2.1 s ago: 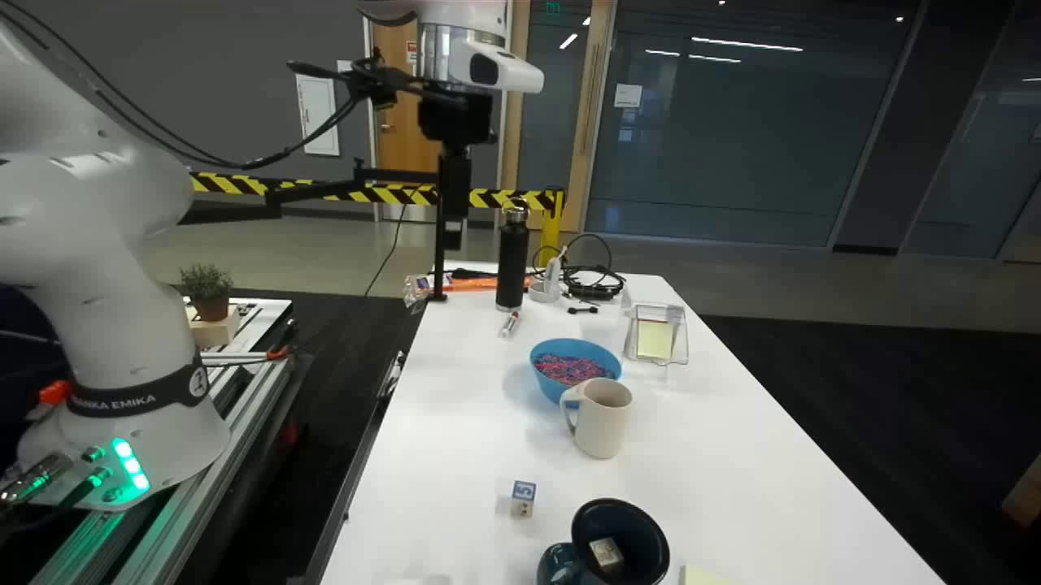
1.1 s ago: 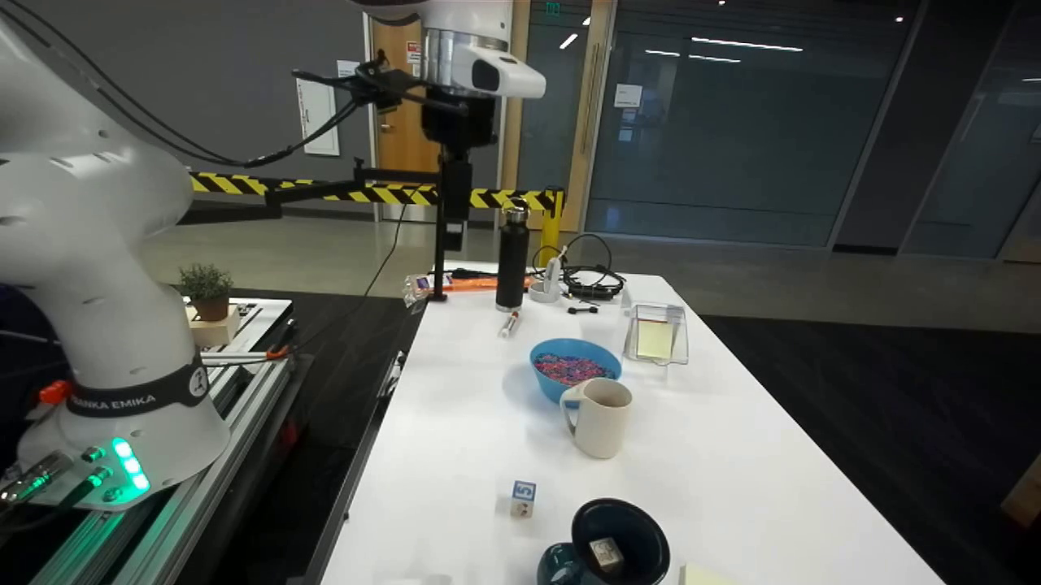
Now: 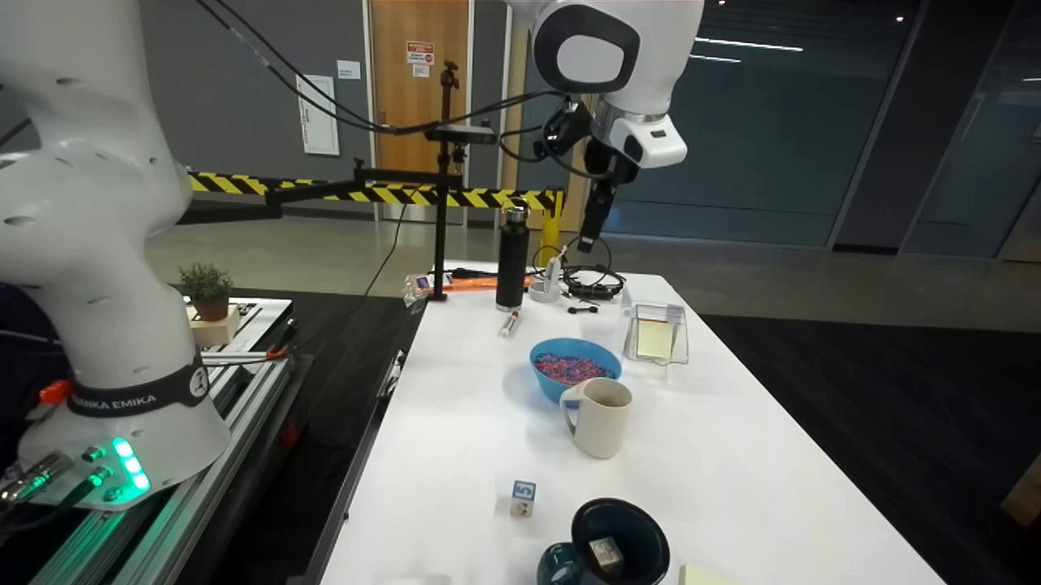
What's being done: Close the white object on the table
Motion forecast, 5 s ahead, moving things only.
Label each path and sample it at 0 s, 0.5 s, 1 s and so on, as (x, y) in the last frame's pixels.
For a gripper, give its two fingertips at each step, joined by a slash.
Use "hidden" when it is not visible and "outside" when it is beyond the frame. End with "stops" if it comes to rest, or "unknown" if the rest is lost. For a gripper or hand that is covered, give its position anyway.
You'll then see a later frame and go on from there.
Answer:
gripper: (584, 252)/(595, 222) (591, 283)/(592, 255) (619, 311)/(610, 280) (646, 333)/(631, 300) (654, 339)/(638, 305) (646, 349)/(631, 315) (652, 369)/(635, 334) (669, 365)/(651, 330) (670, 382)/(656, 344) (667, 374)/(656, 335) (664, 373)/(654, 336)

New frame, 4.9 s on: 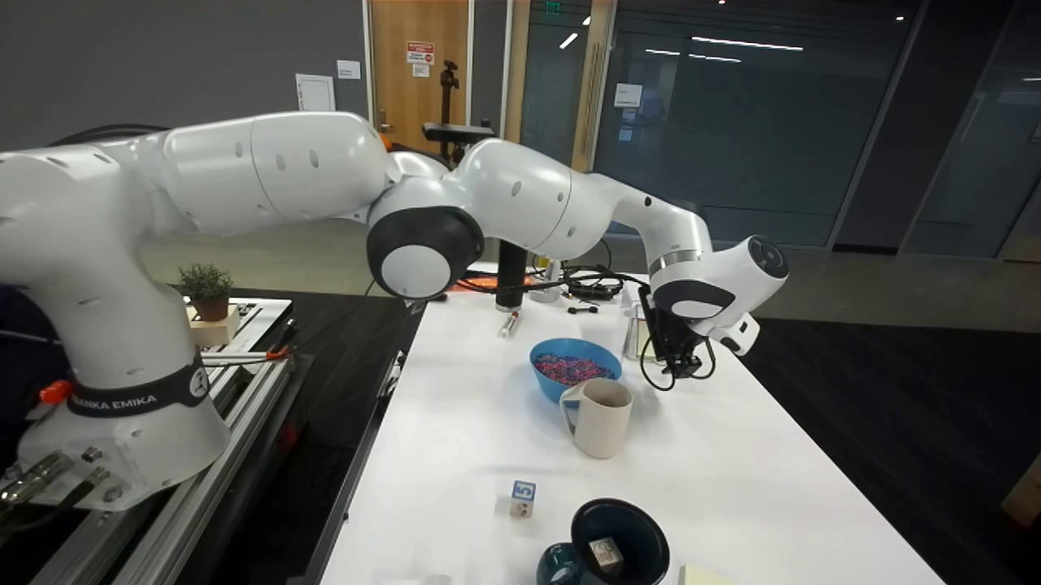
gripper: (665, 374)/(654, 335) (662, 370)/(653, 338) (662, 369)/(653, 335) (662, 362)/(654, 329) (664, 356)/(656, 323) (661, 348)/(653, 315) (660, 341)/(650, 303) (682, 330)/(664, 292) (706, 327)/(681, 292) (699, 329)/(676, 290) (738, 332)/(710, 294)

